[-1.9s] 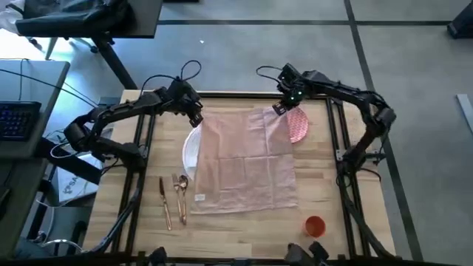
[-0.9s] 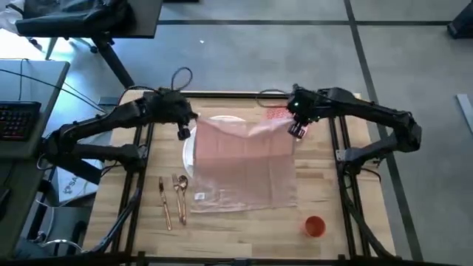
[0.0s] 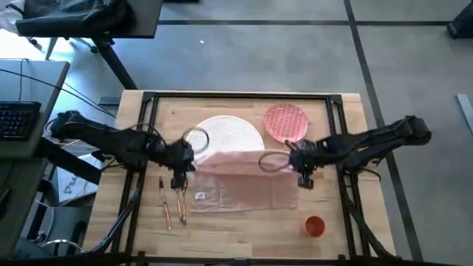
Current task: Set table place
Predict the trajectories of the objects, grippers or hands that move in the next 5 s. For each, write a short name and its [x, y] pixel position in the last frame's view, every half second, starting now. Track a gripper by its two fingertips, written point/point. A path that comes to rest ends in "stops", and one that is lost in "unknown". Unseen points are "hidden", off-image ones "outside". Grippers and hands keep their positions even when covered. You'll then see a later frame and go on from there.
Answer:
left gripper: [194, 168]/[195, 166] [194, 186]/[196, 184] [193, 195]/[194, 193] [190, 201]/[193, 197] [187, 199]/[193, 191] [189, 180]/[199, 170] [191, 168]/[203, 159] [192, 165]/[204, 157] [194, 163]/[204, 156] [199, 168]/[208, 163] [203, 166]/[211, 162]
right gripper: [289, 161]/[290, 163] [291, 177]/[292, 180] [291, 189]/[292, 191] [291, 195]/[292, 199] [290, 184]/[293, 192] [286, 169]/[290, 181] [281, 171]/[285, 183] [272, 179]/[276, 188] [273, 179]/[277, 187] [279, 176]/[282, 183] [271, 178]/[274, 184]

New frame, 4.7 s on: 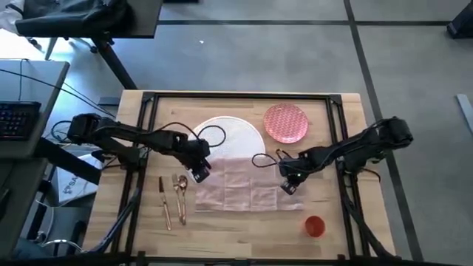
pink cloth napkin: [249, 185] [251, 180] [252, 176] [258, 180] [249, 185] [247, 189] stops
round white placemat: [224, 151] [222, 148] [220, 144] [209, 139] stops
left gripper: [202, 171]/[211, 167] [204, 162]/[210, 159] [205, 152]/[209, 150] [199, 132]/[203, 130] [197, 137]/[203, 134] [197, 159]/[205, 155] [202, 169]/[210, 166] [215, 169]/[222, 165] [240, 158]/[249, 152] [261, 154]/[271, 149] [263, 158]/[271, 155]
right gripper: [280, 177]/[283, 183] [266, 179]/[268, 185] [251, 182]/[254, 187] [247, 183]/[249, 188] [234, 183]/[237, 187] [246, 179]/[249, 186] [256, 173]/[260, 181] [270, 167]/[275, 176] [287, 165]/[293, 175] [291, 173]/[298, 181] [292, 181]/[298, 188]

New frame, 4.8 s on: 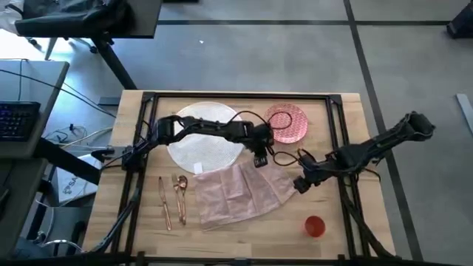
pink cloth napkin: [245, 190] [244, 190] [244, 190] [243, 190] [240, 192] [238, 190] [235, 163] [237, 120] [240, 144] [242, 172] [243, 187]
round white placemat: [206, 138] [206, 138] [206, 138] [206, 138] [206, 138] [206, 138] [206, 138] [206, 138] [206, 138] [207, 143] [210, 150]
left gripper: [263, 157]/[273, 153] [262, 161]/[269, 158] [261, 166]/[265, 164] [259, 172]/[261, 171] [252, 185]/[255, 184] [247, 175]/[249, 174] [236, 124]/[238, 123] [227, 96]/[229, 94] [224, 155]/[226, 154] [219, 198]/[221, 196] [215, 224]/[217, 222]
right gripper: [292, 180]/[299, 188] [291, 182]/[296, 188] [290, 184]/[293, 188] [287, 186]/[289, 188] [281, 187]/[282, 189] [276, 175]/[278, 177] [268, 131]/[270, 133] [264, 101]/[266, 103] [256, 155]/[258, 158] [255, 198]/[257, 200] [257, 219]/[259, 222]

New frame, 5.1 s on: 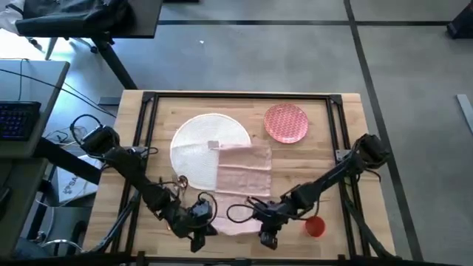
left gripper: [214, 229]/[217, 227] [211, 228]/[217, 220] [216, 205]/[224, 197] [220, 156]/[228, 149] [221, 151]/[229, 146] [222, 147]/[231, 143] [223, 141]/[228, 139] [215, 137]/[221, 132] [208, 143]/[216, 137] [204, 194]/[212, 187] [201, 234]/[210, 228]
right gripper: [258, 223]/[259, 225] [256, 222]/[259, 230] [254, 213]/[259, 222] [261, 149]/[265, 158] [260, 147]/[264, 154] [259, 145]/[263, 151] [258, 143]/[261, 147] [257, 143]/[260, 149] [257, 152]/[261, 160] [260, 198]/[265, 207] [261, 228]/[266, 237]

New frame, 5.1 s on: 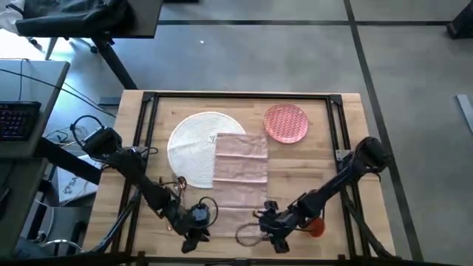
left gripper: [201, 239]/[210, 233] [208, 200]/[217, 192] [211, 183]/[219, 176] [211, 183]/[218, 176] [212, 174]/[219, 168] [214, 152]/[222, 146] [216, 137]/[224, 131] [218, 135]/[226, 128] [218, 136]/[226, 130] stops
right gripper: [260, 229]/[265, 238] [252, 191]/[256, 202] [252, 177]/[256, 185] [254, 175]/[258, 184] [256, 168]/[260, 176] [258, 152]/[263, 160] [259, 142]/[265, 149] [261, 136]/[266, 144] [261, 135]/[266, 141] stops

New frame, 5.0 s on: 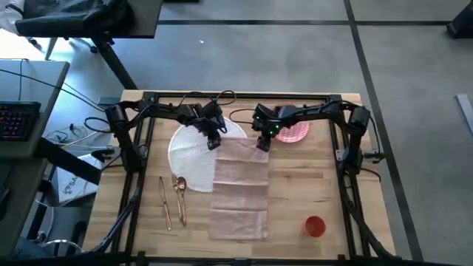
pink cloth napkin: [240, 188] [242, 188] [247, 162] [250, 125] [251, 106] [251, 133] [253, 156] [255, 163] [256, 167] stops
left gripper: [221, 136]/[225, 132] [221, 123]/[226, 117] [217, 116]/[222, 110] [210, 104]/[216, 98] [204, 106]/[211, 100] [208, 140]/[216, 134] [214, 169]/[223, 163] [233, 181]/[241, 174] [246, 188]/[253, 181] [245, 191]/[252, 185] [246, 190]/[251, 185]
right gripper: [261, 137]/[263, 140] [262, 137]/[264, 140] [256, 110]/[257, 112] [255, 82]/[257, 84] [259, 88]/[260, 90] [255, 147]/[256, 149] [253, 195]/[254, 198] [257, 204]/[258, 206] [259, 209]/[261, 211] stops

